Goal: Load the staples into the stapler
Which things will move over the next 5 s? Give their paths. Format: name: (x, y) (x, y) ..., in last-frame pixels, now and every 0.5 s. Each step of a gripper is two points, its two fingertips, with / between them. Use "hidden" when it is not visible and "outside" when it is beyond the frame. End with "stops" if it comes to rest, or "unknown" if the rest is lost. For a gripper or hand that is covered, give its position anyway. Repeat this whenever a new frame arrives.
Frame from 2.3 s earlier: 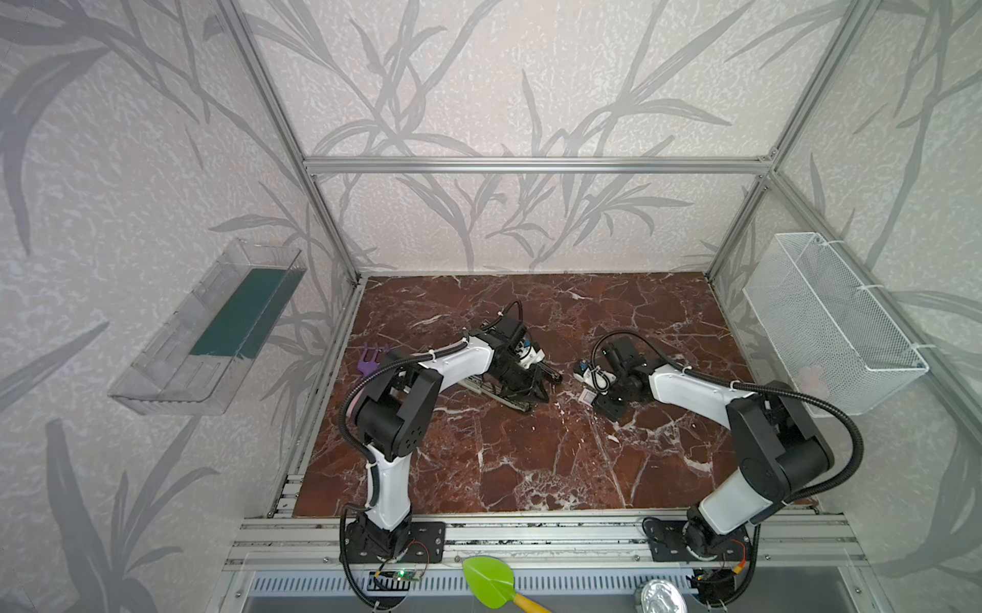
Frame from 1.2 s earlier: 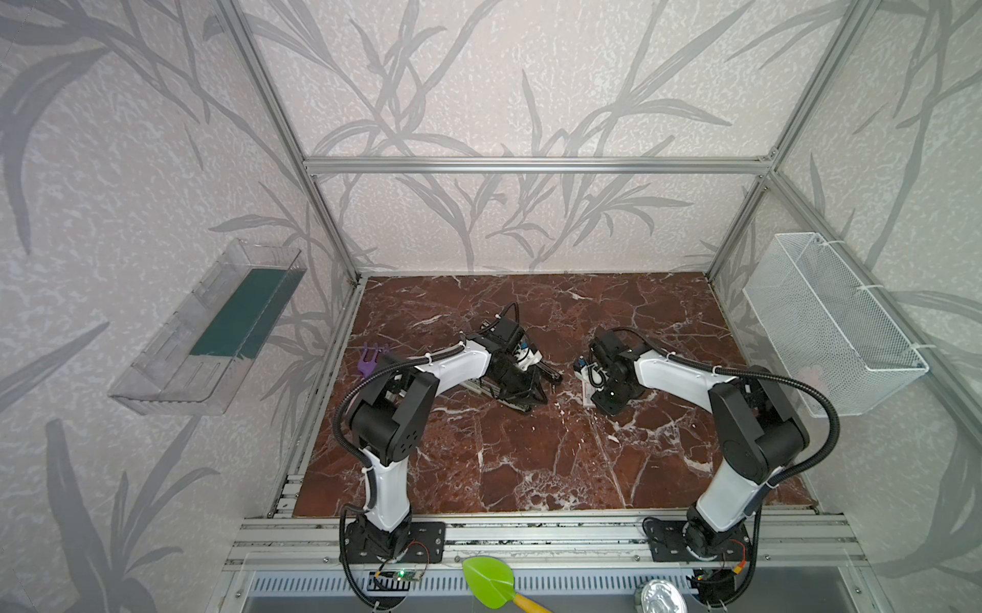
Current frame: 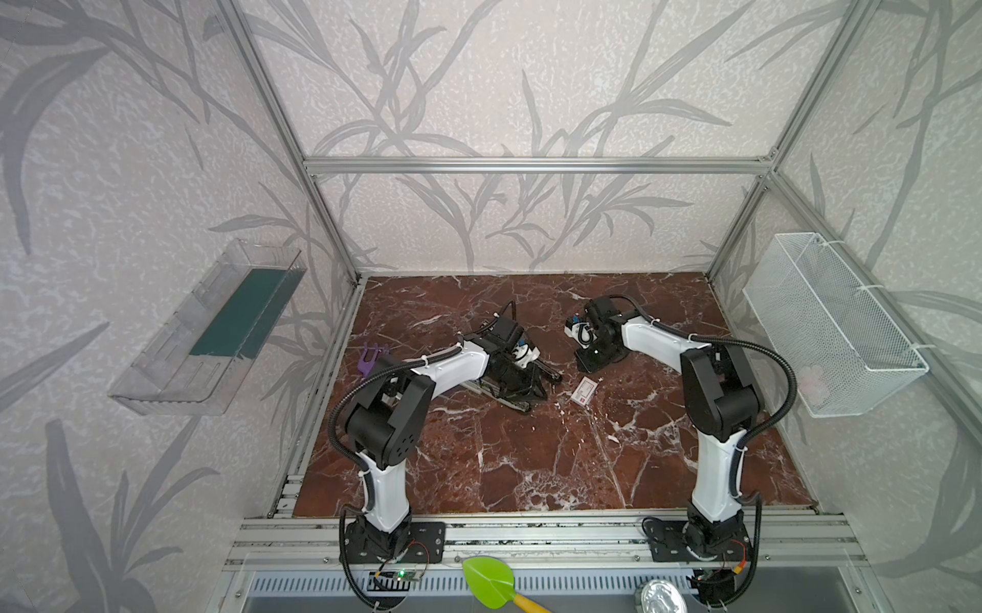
white and red staple box: (583, 391) (586, 403) (586, 408) stops
left gripper: (543, 400)/(548, 397) (551, 400)/(556, 397) (565, 397)/(571, 394) (574, 403)/(580, 400) stops
right gripper: (578, 368)/(588, 375) (594, 388)/(604, 396) (607, 405)/(616, 413) (611, 419)/(619, 428) (607, 420)/(613, 429) (606, 420)/(612, 429) (605, 419)/(611, 429) (607, 413)/(611, 426) (606, 408)/(611, 421) stops

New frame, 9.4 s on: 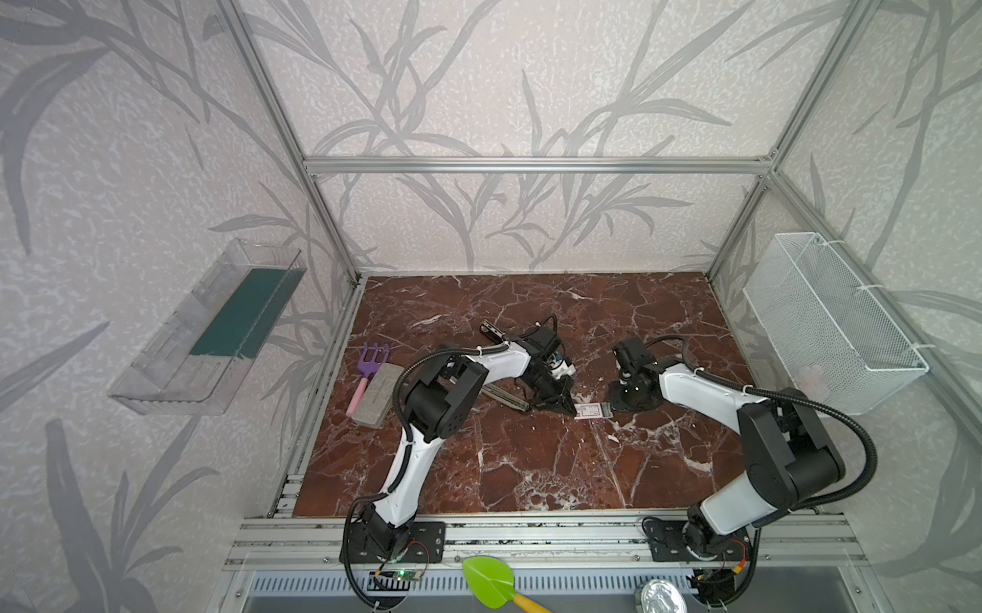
left gripper: (572, 415)/(577, 412) (572, 415)/(577, 412) (572, 415)/(577, 412) (572, 415)/(577, 412) (574, 415)/(578, 412) (571, 405)/(576, 402) (562, 400)/(568, 397) (546, 385)/(552, 380) (477, 354)/(489, 350) (456, 354)/(470, 352) (448, 378)/(465, 377)
right gripper: (609, 403)/(614, 412) (610, 404)/(614, 413) (610, 405)/(615, 414) (611, 406)/(615, 415) (615, 403)/(620, 411) (610, 407)/(617, 415) (610, 412)/(617, 421) (612, 410)/(618, 417) (571, 409)/(579, 420) (520, 416)/(530, 426) (509, 389)/(520, 399)

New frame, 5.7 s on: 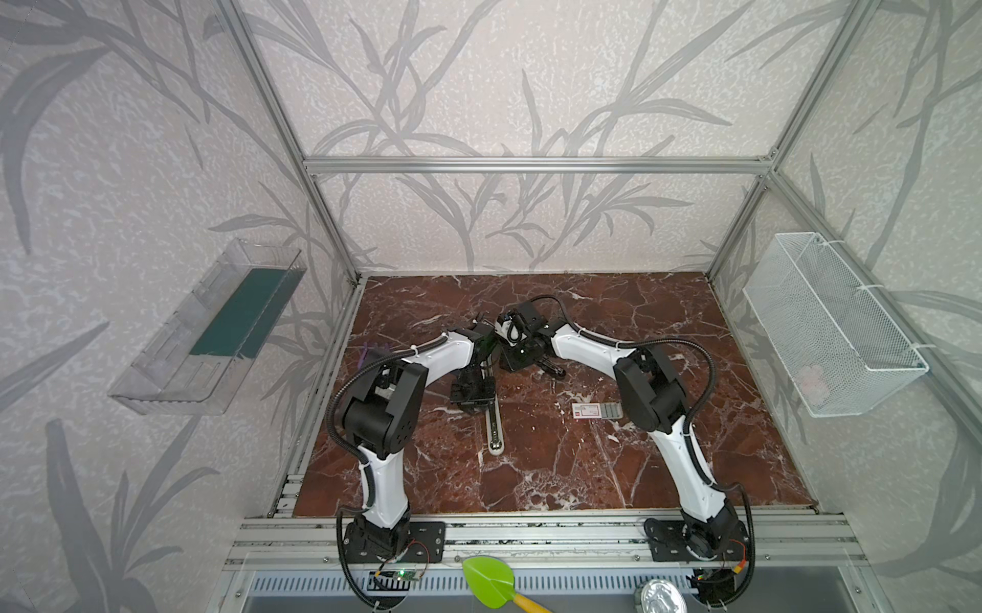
left gripper: (473, 412)/(485, 411) (485, 404)/(496, 401) (497, 396)/(507, 392) (507, 389)/(516, 384) (514, 383)/(522, 378) (521, 378)/(528, 372) stops
right gripper: (502, 363)/(511, 371) (543, 380)/(551, 388) (584, 397)/(591, 405) (610, 407)/(616, 414) (611, 404)/(617, 411) (612, 401)/(618, 409) (610, 405)/(616, 412) stops

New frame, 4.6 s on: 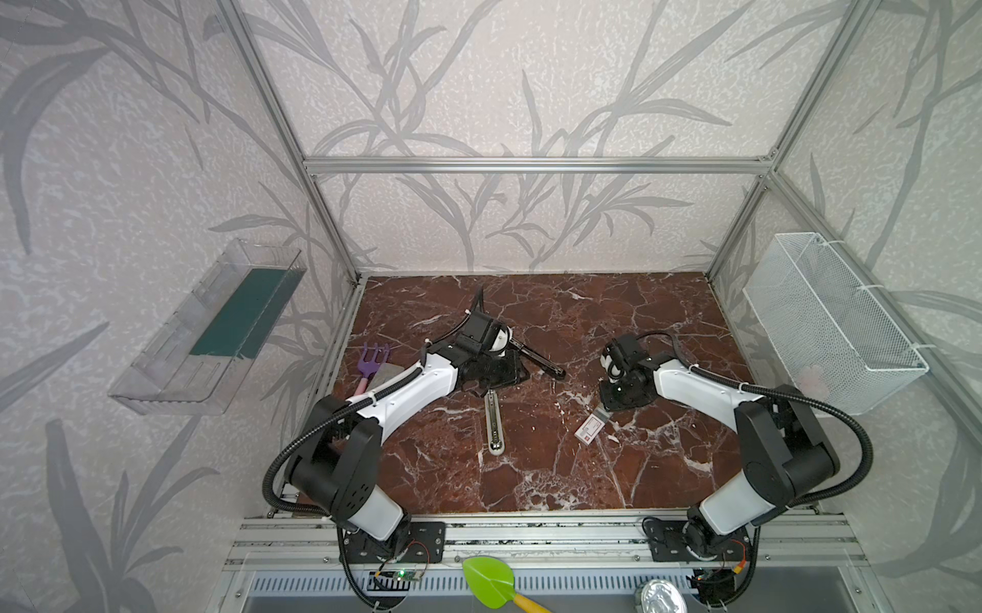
left gripper: (523, 380)/(529, 374) (523, 380)/(529, 374) (523, 380)/(529, 374) (525, 378)/(531, 371) (528, 374)/(533, 367) (531, 367)/(535, 359) (532, 347)/(533, 336) (537, 351)/(538, 339) (540, 356)/(542, 345) (538, 355)/(539, 348) (524, 362)/(525, 356)
right gripper: (603, 405)/(609, 412) (604, 405)/(609, 412) (604, 406)/(609, 412) (601, 398)/(605, 404) (594, 384)/(597, 390) (583, 369)/(584, 375) (551, 351)/(551, 358) (543, 351)/(544, 356) (542, 351)/(544, 357) (546, 350)/(548, 358) (552, 356)/(554, 366)

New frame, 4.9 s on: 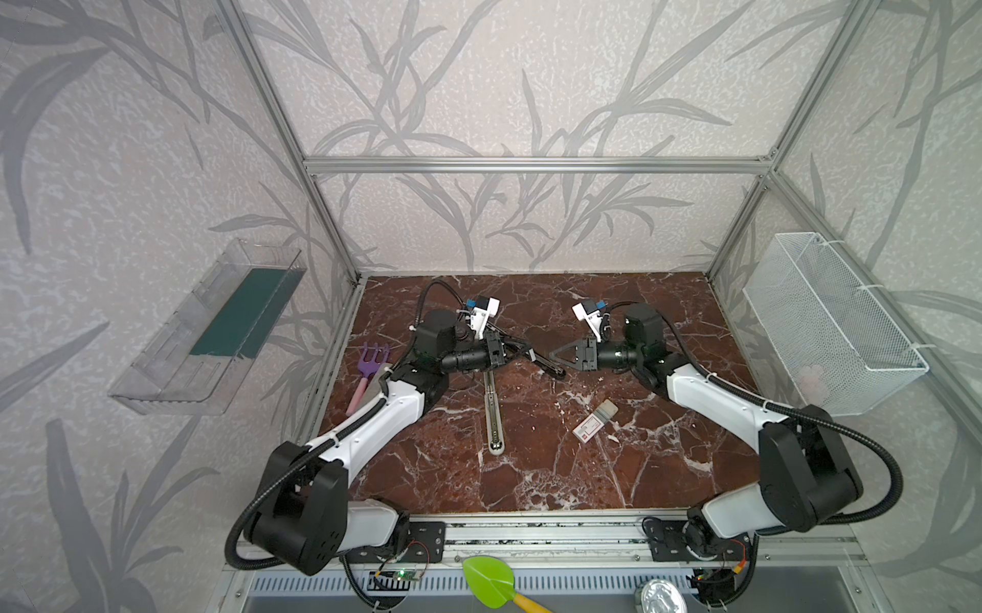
silver staple strip: (532, 354) hidden hidden (491, 400) (491, 399) (491, 400) (491, 400) hidden hidden hidden hidden
left gripper: (532, 357)/(532, 351) (491, 383)/(496, 379) (489, 390)/(495, 387) (487, 397)/(494, 395) (486, 399)/(494, 398) (486, 401)/(494, 399) (487, 401)/(495, 399) (488, 400)/(496, 398) (488, 399)/(496, 398) (488, 393)/(496, 392) (484, 389)/(493, 388)
right gripper: (554, 351)/(555, 360) (543, 379)/(548, 388) (545, 382)/(550, 391) (547, 386)/(553, 394) (548, 388)/(555, 396) stops

